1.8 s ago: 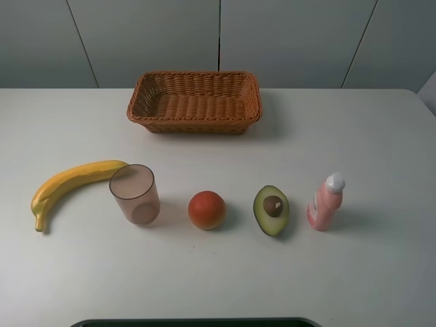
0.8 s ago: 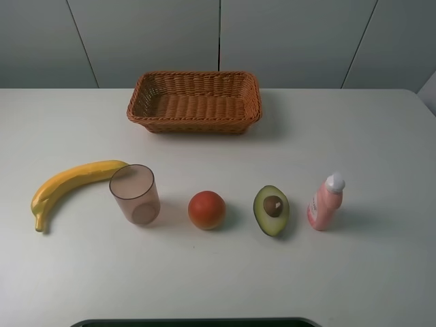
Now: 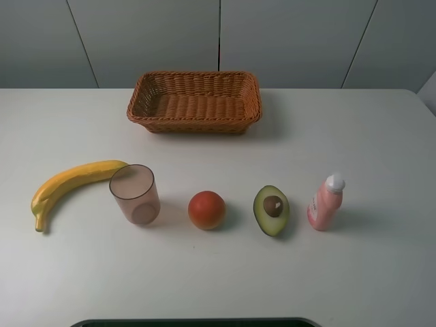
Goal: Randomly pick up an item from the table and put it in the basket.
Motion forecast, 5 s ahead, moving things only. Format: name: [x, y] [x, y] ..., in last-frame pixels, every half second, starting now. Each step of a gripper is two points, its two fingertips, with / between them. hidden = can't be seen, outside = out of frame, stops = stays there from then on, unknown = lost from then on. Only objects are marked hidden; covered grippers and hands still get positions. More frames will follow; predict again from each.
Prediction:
halved avocado: [271, 211] [271, 211] [271, 211] [271, 211] [271, 211] [271, 211] [272, 210] [273, 210] [269, 174] [254, 75] [228, 83]
black robot gripper: outside outside [272, 139]/[332, 123] [261, 184]/[311, 161] [255, 210]/[297, 184] [254, 221]/[294, 194] [254, 226]/[291, 201] [257, 224]/[288, 202] [252, 187]/[284, 165] [238, 86]/[268, 65] [217, 91]/[241, 75]

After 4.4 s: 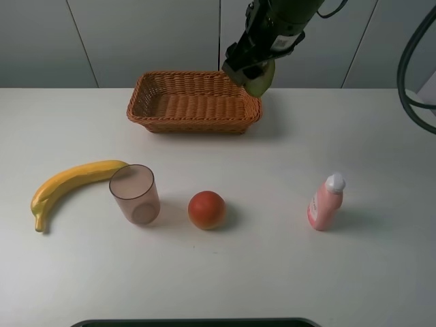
halved avocado: [258, 74] [232, 82] [212, 89] [214, 94] [219, 103] stops
black robot gripper: [240, 85]/[271, 64] [219, 91]/[244, 74] [203, 95]/[224, 82] [202, 95]/[227, 80] [205, 88]/[231, 70] outside outside outside outside outside outside

